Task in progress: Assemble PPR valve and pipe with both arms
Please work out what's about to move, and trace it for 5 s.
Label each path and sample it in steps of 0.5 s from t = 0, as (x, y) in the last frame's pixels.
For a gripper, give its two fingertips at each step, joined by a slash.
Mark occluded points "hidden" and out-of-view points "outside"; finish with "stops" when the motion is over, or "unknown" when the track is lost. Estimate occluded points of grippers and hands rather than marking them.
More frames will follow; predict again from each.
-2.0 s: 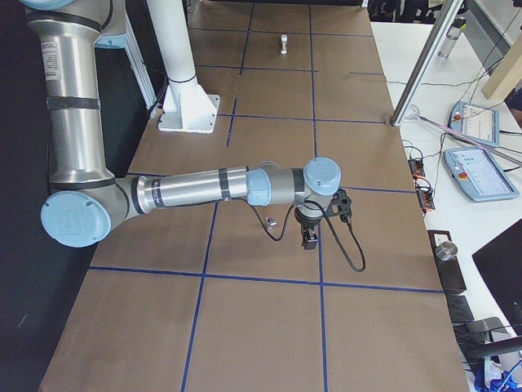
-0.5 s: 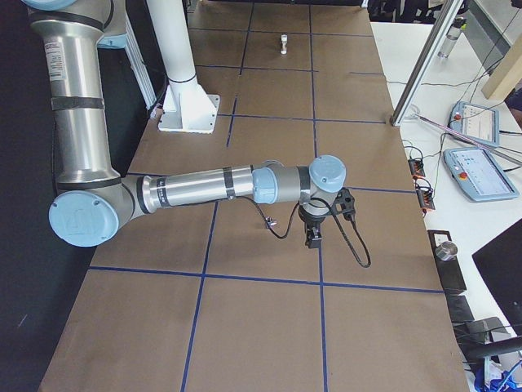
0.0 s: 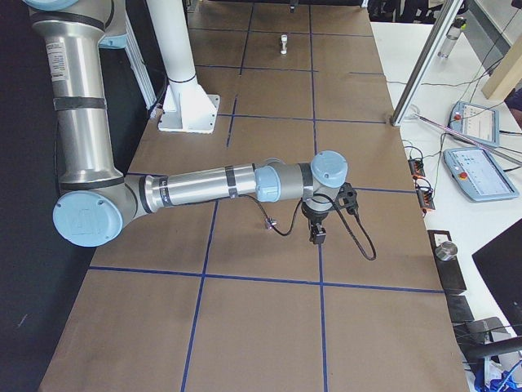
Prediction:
white PPR valve: (284, 44) (284, 44) (284, 44) (284, 44) (284, 44) (284, 44) (284, 44) (284, 44) (284, 46) (284, 59) (285, 74)
robot's left gripper: (295, 10)/(291, 15) (293, 22)/(289, 28) (289, 32)/(284, 39) (289, 36)/(283, 43) (288, 39)/(282, 46) (286, 40)/(281, 47) (286, 41)/(282, 47) (285, 43)/(282, 47) (285, 43)/(282, 46) (289, 49)/(286, 53) (281, 72)/(280, 76)
robot's right gripper: (305, 214)/(312, 240) (307, 222)/(316, 248) stops

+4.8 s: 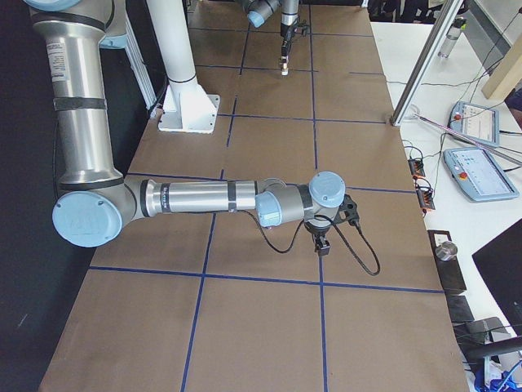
white PPR valve: (285, 65) (285, 83) (285, 101) (286, 108) stops
robot's left gripper: (286, 62)/(284, 65) (279, 82)/(278, 86) (284, 96)/(284, 101) (286, 105)/(286, 111) (286, 107)/(285, 112) (286, 107)/(285, 112) (286, 105)/(285, 113) (286, 99)/(285, 110) (289, 80)/(288, 89) (291, 76)/(290, 85) (291, 76)/(290, 85)
robot's right gripper: (308, 224)/(318, 249) (307, 224)/(317, 249) (307, 224)/(316, 249) (307, 225)/(316, 250) (306, 224)/(316, 250) (307, 224)/(316, 249) (307, 223)/(316, 249) (307, 221)/(316, 246) (290, 209)/(292, 232) (272, 208)/(272, 230) (269, 211)/(270, 232)

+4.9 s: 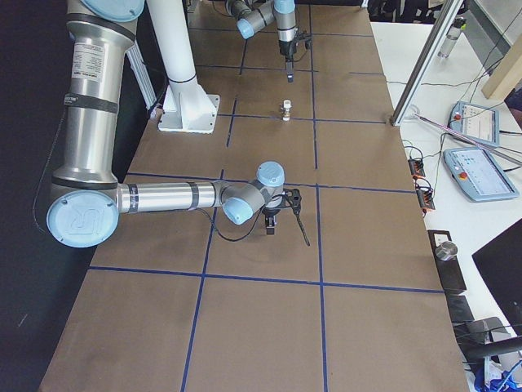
small chrome pipe fitting: (270, 222) (272, 215) (274, 207) (280, 164) (286, 119) (289, 100) stops
robot's left gripper: (290, 76)/(290, 85) (291, 76)/(291, 84) (292, 74)/(291, 82) (287, 65)/(286, 73) (282, 63)/(281, 70) stops
robot's right gripper: (270, 211)/(270, 232) (269, 220)/(269, 229) (272, 206)/(272, 213) (290, 154)/(289, 160) (291, 108)/(288, 113) (289, 99)/(286, 103) stops

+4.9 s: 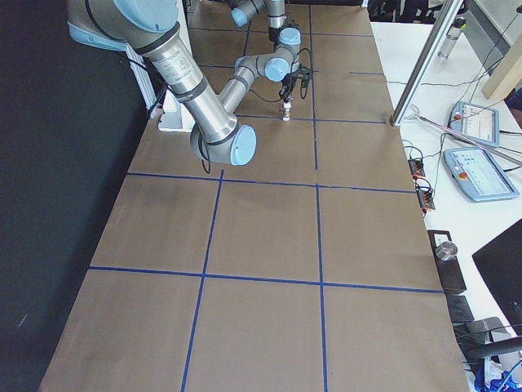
robot's left gripper: (278, 64)/(277, 71) (278, 64)/(277, 71) (278, 64)/(277, 71) (278, 64)/(277, 71) (278, 64)/(277, 71) (279, 63)/(278, 70) (279, 55)/(278, 62) (281, 40)/(279, 47) (287, 20)/(282, 28) outside/(287, 4) outside
robot's right gripper: (288, 98)/(286, 102) (288, 99)/(286, 103) (288, 99)/(286, 103) (288, 99)/(285, 104) (289, 97)/(284, 104) (290, 86)/(283, 100) (285, 102)/(276, 118) (289, 144)/(284, 162) (297, 190)/(298, 213) (301, 240)/(306, 268) (302, 246)/(309, 275)

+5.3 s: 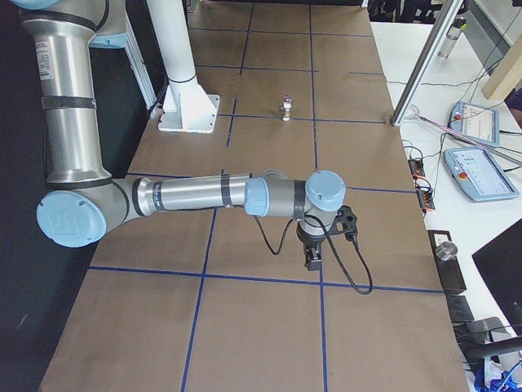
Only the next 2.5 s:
robot's right gripper: (302, 237)/(308, 266) (301, 233)/(307, 261) (300, 230)/(306, 258) (296, 229)/(301, 257) stops

